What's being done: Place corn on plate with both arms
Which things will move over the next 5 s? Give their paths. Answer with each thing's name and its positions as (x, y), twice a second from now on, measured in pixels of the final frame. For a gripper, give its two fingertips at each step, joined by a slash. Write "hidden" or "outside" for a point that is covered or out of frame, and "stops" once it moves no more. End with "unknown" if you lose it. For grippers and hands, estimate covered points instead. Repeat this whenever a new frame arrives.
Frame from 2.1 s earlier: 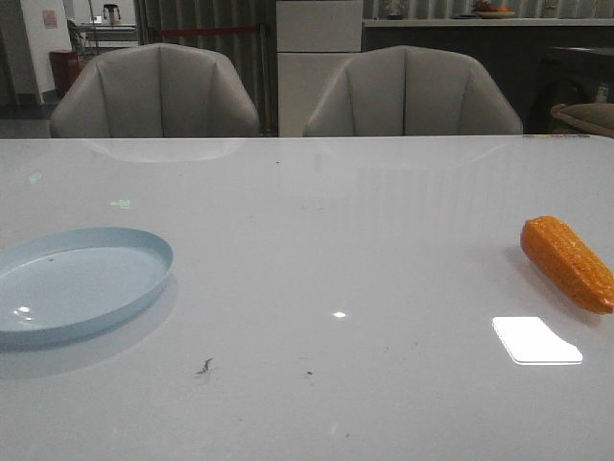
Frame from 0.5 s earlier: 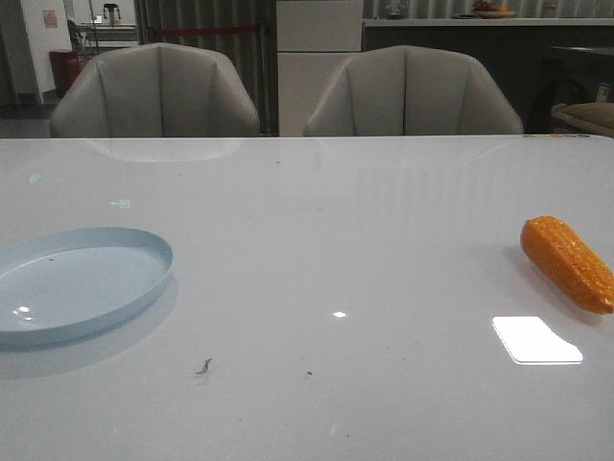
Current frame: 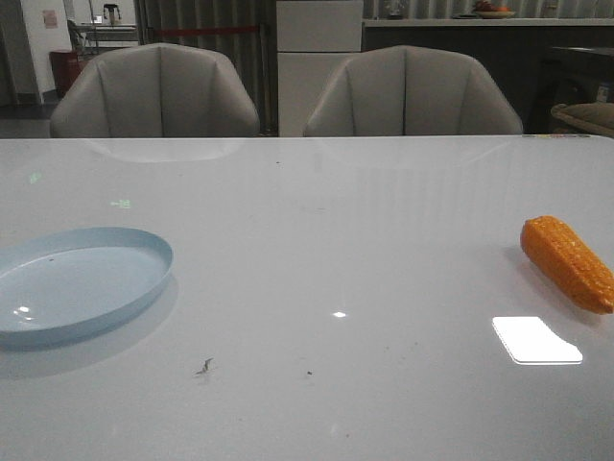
light blue plate: (71, 285) (71, 285) (71, 285) (72, 285) (83, 270) (137, 184) (245, 106) (300, 205) (303, 255) (302, 260) (302, 260)
robot's left gripper: outside outside outside outside outside (46, 159)/(58, 156) (163, 107)/(172, 100) (225, 223)/(235, 217) (214, 265)/(232, 257) (219, 139)/(247, 130) (133, 0)/(166, 2)

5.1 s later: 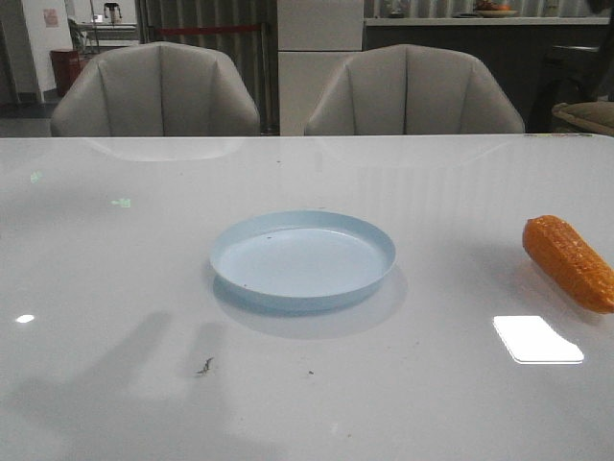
orange corn cob: (568, 264) (568, 264) (567, 264) (529, 212) (462, 194) (390, 220) (319, 246) (313, 249) stops
robot's right gripper: (598, 91)/outside (544, 206)/(598, 209) (531, 263)/(584, 269) (517, 248)/(564, 252) (361, 133)/(401, 132) (277, 220)/(318, 215) (259, 234)/(310, 231) (295, 32)/(348, 42) outside outside outside

